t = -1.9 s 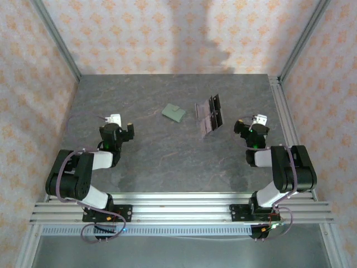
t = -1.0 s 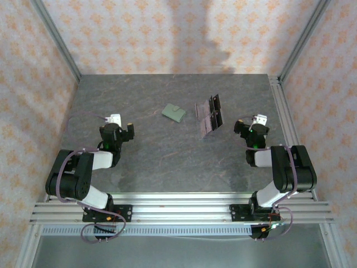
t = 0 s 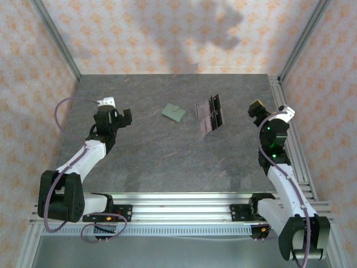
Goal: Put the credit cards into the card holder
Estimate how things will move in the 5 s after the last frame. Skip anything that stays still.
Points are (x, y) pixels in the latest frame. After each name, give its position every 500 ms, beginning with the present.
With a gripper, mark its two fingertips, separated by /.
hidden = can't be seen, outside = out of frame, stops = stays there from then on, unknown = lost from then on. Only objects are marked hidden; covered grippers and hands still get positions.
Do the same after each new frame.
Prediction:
green card holder: (173, 113) (173, 113) (173, 113) (174, 115) (174, 126) (174, 138) (175, 147) (175, 145) stops
robot's left gripper: (105, 114)/(125, 111) (109, 121)/(128, 112) (119, 124)/(136, 114) (122, 126)/(139, 116) (122, 126)/(139, 117) (125, 135)/(142, 126) stops
robot's right gripper: (259, 102)/(274, 113) (200, 90)/(213, 92) (175, 108)/(187, 106) (170, 109)/(181, 108) (175, 124)/(180, 124) (174, 137)/(184, 134) (176, 147)/(185, 141) (174, 147)/(181, 141) (175, 145)/(181, 139) (174, 142)/(180, 136) (173, 141)/(178, 137)

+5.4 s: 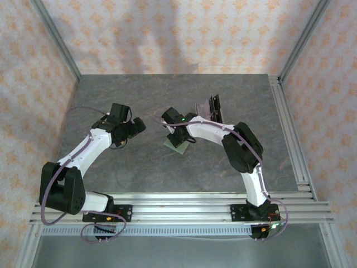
green card holder: (177, 144) (173, 142) (169, 142) (170, 144) (170, 146) (168, 147) (168, 147) (169, 147) (169, 146) (170, 146) (173, 146)
robot's left gripper: (124, 138)/(141, 127) (135, 141)/(151, 131) (147, 140)/(161, 130) (155, 139)/(164, 133) (161, 136)/(161, 136) (157, 138)/(164, 135) (151, 138)/(160, 135) (137, 135)/(148, 129) (139, 138)/(152, 132) (143, 139)/(156, 133) (143, 144)/(157, 139)
robot's right gripper: (178, 139)/(178, 139) (174, 135)/(174, 135) (172, 137)/(172, 137) (171, 138)/(171, 138) (179, 140)/(179, 140) (185, 138)/(185, 138) (170, 145)/(180, 143) (176, 141)/(178, 140) (174, 132)/(174, 132) (178, 138)/(178, 138) (195, 146)/(195, 146)

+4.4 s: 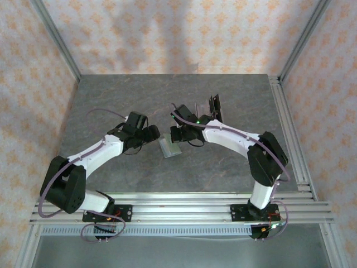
green card holder: (170, 146) (172, 146) (175, 146) (175, 146) (175, 147) (175, 147) (175, 147) (176, 146) (178, 145) (181, 145) (183, 145)
robot's left gripper: (143, 139)/(156, 133) (142, 143)/(156, 137) (148, 145)/(161, 141) (150, 144)/(163, 140) (149, 139)/(162, 135) (154, 137)/(167, 135) (161, 138)/(173, 136) (165, 135)/(173, 132) (174, 138)/(181, 135) (164, 140)/(172, 138) (161, 142)/(167, 141)
robot's right gripper: (175, 136)/(175, 136) (194, 144)/(194, 144) (194, 150)/(201, 150) (191, 141)/(198, 141) (183, 150)/(186, 150) (187, 151)/(188, 151) (187, 151)/(188, 151) (186, 150)/(188, 151) (184, 149)/(187, 149) (184, 148)/(188, 149) (196, 149)/(204, 150)

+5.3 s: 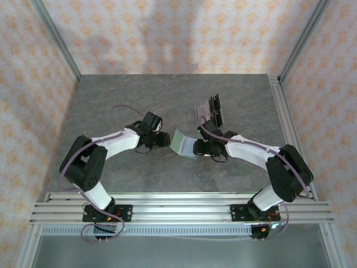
green card holder: (185, 145) (185, 145) (185, 145) (184, 145) (181, 147) (178, 148) (174, 150) stops
robot's left gripper: (160, 143)/(168, 142) (158, 140)/(170, 137) (166, 137)/(176, 134) (166, 134)/(177, 130) (173, 136)/(177, 135) (167, 140)/(167, 140) (160, 146)/(160, 146) (159, 146)/(159, 146) (159, 146)/(159, 146) (159, 146)/(159, 146) (154, 149)/(159, 147)
robot's right gripper: (197, 150)/(205, 151) (197, 150)/(205, 151) (197, 149)/(203, 150) (196, 149)/(202, 150) (195, 148)/(202, 149) (189, 140)/(196, 141) (181, 145)/(188, 146) (179, 147)/(186, 147) (178, 148)/(185, 148) (173, 146)/(180, 147) (169, 146)/(175, 147)

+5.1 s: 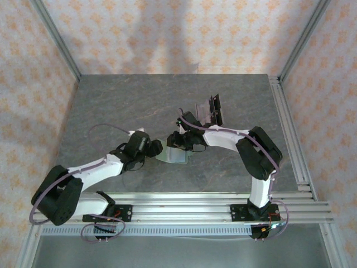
robot's left gripper: (149, 149)/(159, 145) (138, 151)/(152, 145) (138, 153)/(153, 147) (145, 149)/(160, 145) (144, 153)/(159, 149) (144, 153)/(159, 149) (143, 154)/(158, 151) stops
robot's right gripper: (168, 145)/(175, 147) (157, 144)/(164, 145) (159, 142)/(165, 144) (175, 140)/(182, 141) (177, 147)/(184, 147) (172, 147)/(179, 148) (167, 148)/(174, 149) (166, 148)/(172, 150) (161, 147)/(168, 149) (156, 146)/(163, 148) (147, 144)/(153, 146)

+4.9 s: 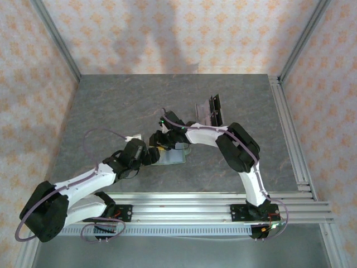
pale pink credit card: (203, 129) (203, 129) (203, 129) (203, 129) (203, 129) (203, 129) (203, 129) (203, 129) (203, 129) (200, 125) (197, 120)
robot's left gripper: (142, 155)/(156, 152) (140, 156)/(154, 153) (137, 153)/(153, 150) (135, 141)/(155, 137) (132, 139)/(152, 135) stops
robot's right gripper: (150, 146)/(156, 147) (133, 131)/(138, 134) (170, 111)/(176, 114) (197, 124)/(204, 124) (201, 125)/(207, 125) (201, 126)/(206, 125) (202, 127)/(206, 126) (201, 128)/(205, 127) (203, 128)/(204, 128) (201, 127)/(201, 127) (197, 118)/(197, 118)

